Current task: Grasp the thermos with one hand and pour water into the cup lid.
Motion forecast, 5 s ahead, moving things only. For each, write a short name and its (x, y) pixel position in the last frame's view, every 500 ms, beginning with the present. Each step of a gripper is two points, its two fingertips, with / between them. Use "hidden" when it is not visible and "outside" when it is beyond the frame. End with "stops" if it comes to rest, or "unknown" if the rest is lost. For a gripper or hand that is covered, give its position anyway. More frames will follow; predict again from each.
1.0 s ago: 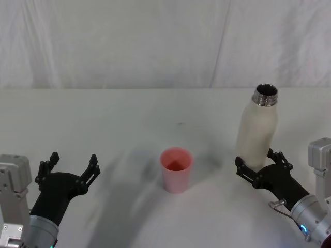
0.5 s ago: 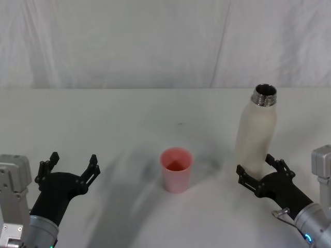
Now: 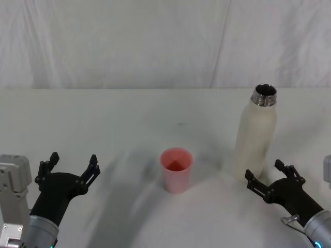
robot's right gripper: (247, 169)/(275, 160) (260, 160)/(291, 152) (264, 159)/(295, 151) (259, 159)/(291, 150) (249, 158)/(280, 148) stops

